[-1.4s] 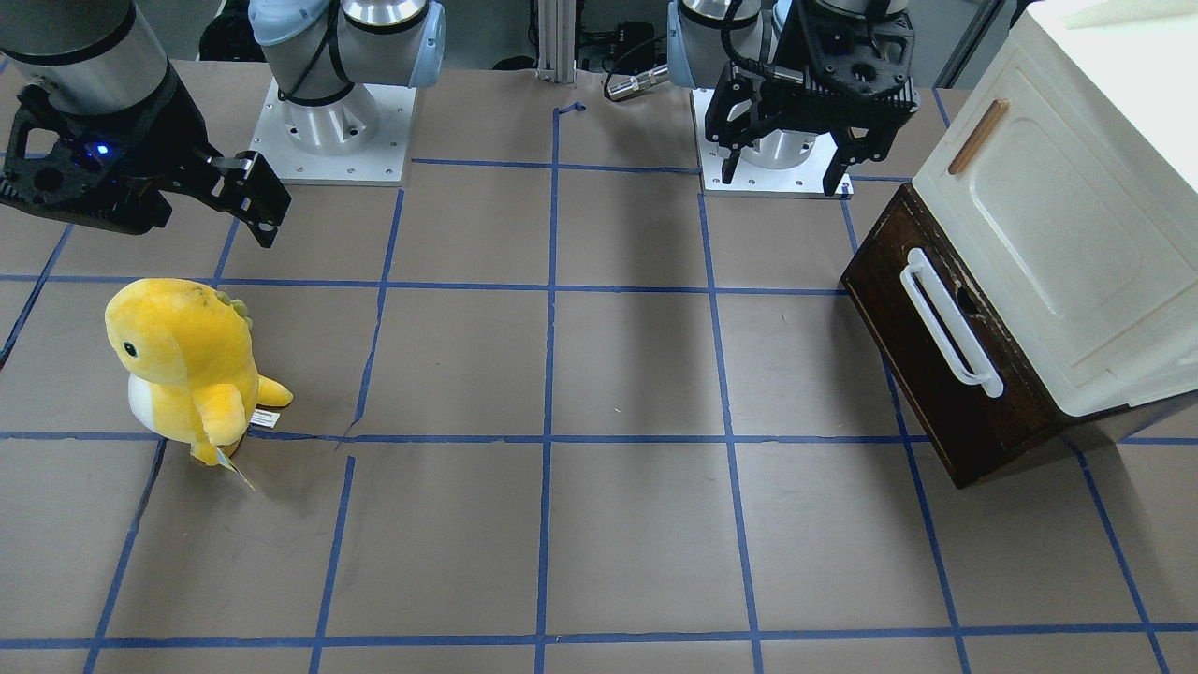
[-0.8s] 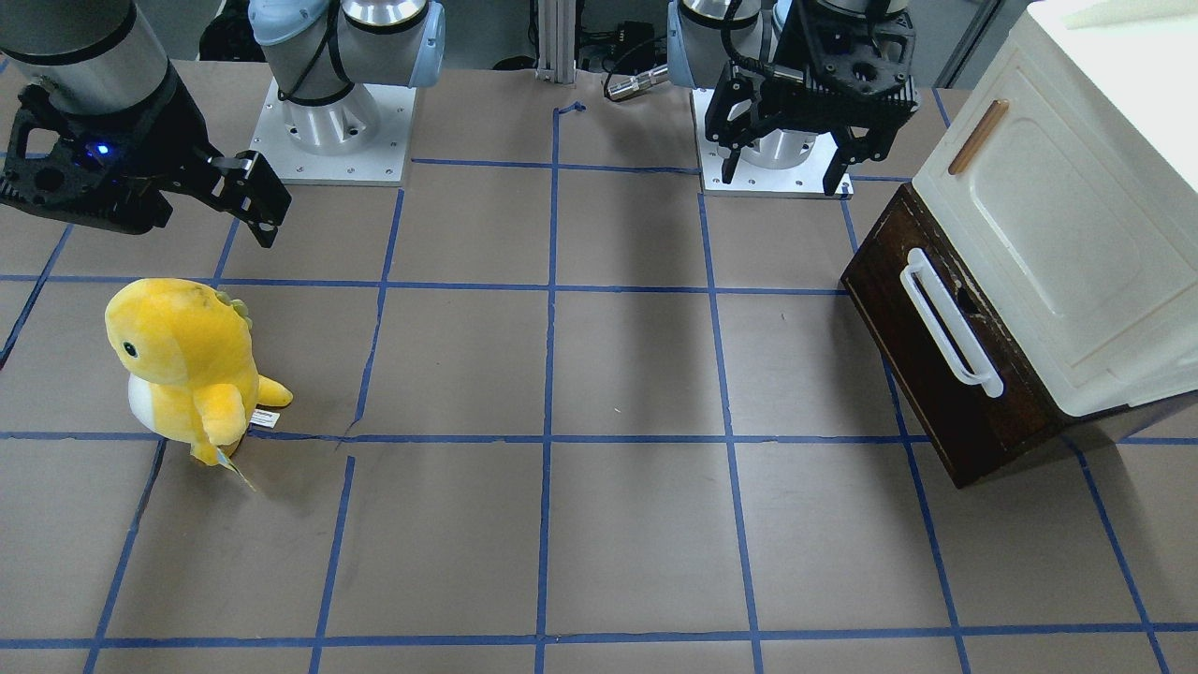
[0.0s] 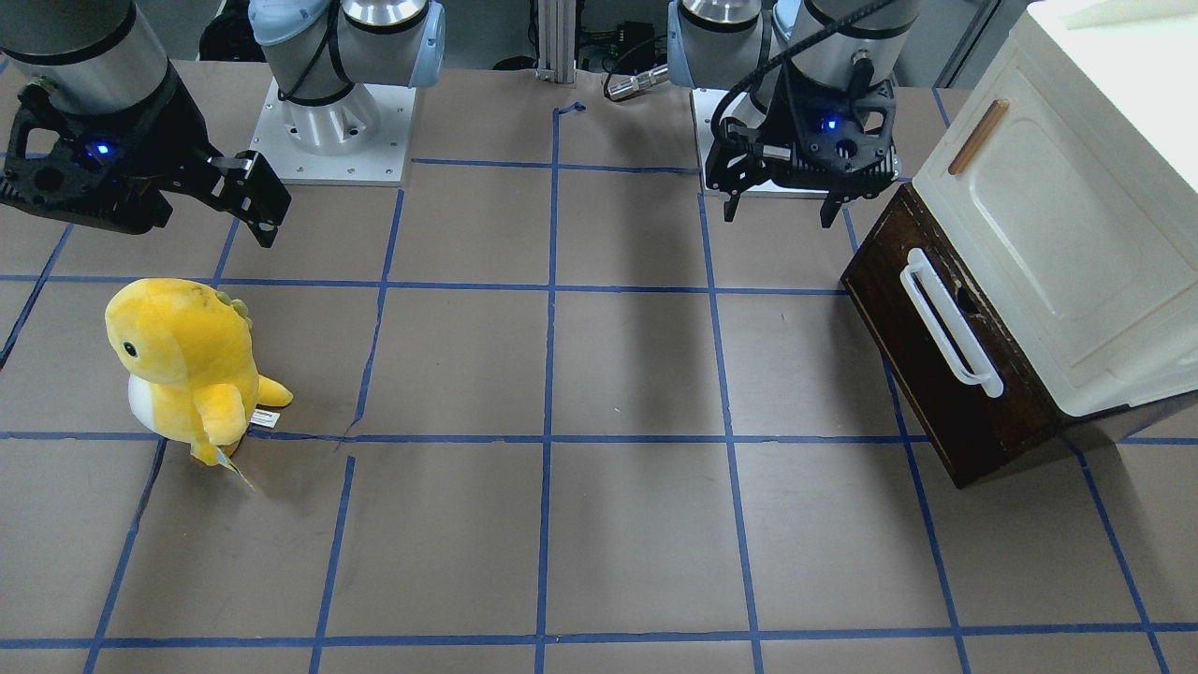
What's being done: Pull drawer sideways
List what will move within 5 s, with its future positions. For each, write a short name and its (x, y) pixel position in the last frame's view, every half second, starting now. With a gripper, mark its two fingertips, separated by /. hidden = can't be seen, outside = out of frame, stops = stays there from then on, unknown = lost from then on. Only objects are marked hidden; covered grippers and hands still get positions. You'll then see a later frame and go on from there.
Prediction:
dark brown drawer with white handle: (1022, 320) (1022, 320) (1022, 320) (1022, 320) (1022, 320) (1022, 320) (1021, 320) (1019, 320) (1016, 321) (1007, 324) (996, 326)
robot's left gripper: (818, 223)/(730, 219) (808, 254)/(726, 257) (854, 276)/(785, 287) (900, 276)/(837, 285) (935, 286)/(875, 299) (940, 303)/(888, 318) (955, 308)/(919, 317) (949, 311)/(933, 315) (944, 311)/(930, 314) (934, 314)/(920, 317) (924, 318)/(911, 321)

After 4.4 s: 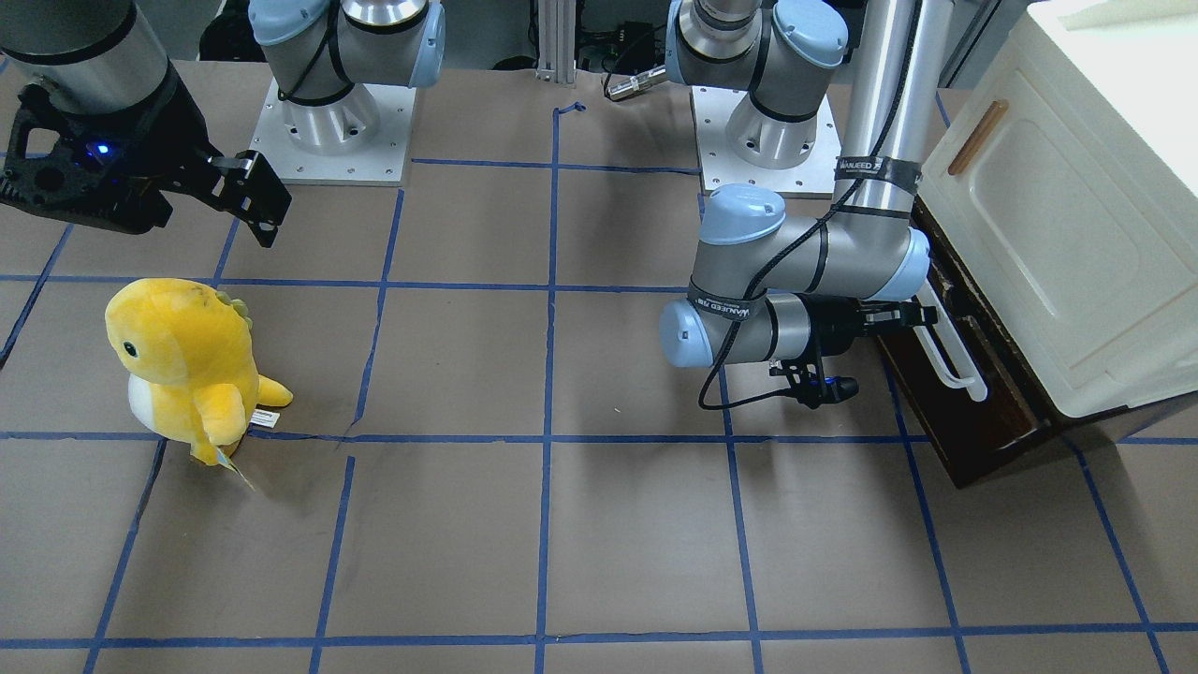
dark brown drawer with white handle: (1009, 324) (998, 326) (987, 328) (974, 330) (960, 332) (949, 334) (941, 337) (932, 339) stops
robot's left gripper: (936, 314)/(922, 316) (927, 317)/(913, 320) (912, 320)/(898, 323) (896, 325)/(883, 327) (882, 326)/(870, 328) (870, 327)/(858, 330) (856, 333)/(845, 335) (864, 325)/(832, 334) (855, 278)/(790, 297) (829, 188)/(741, 205) (819, 184)/(730, 182)

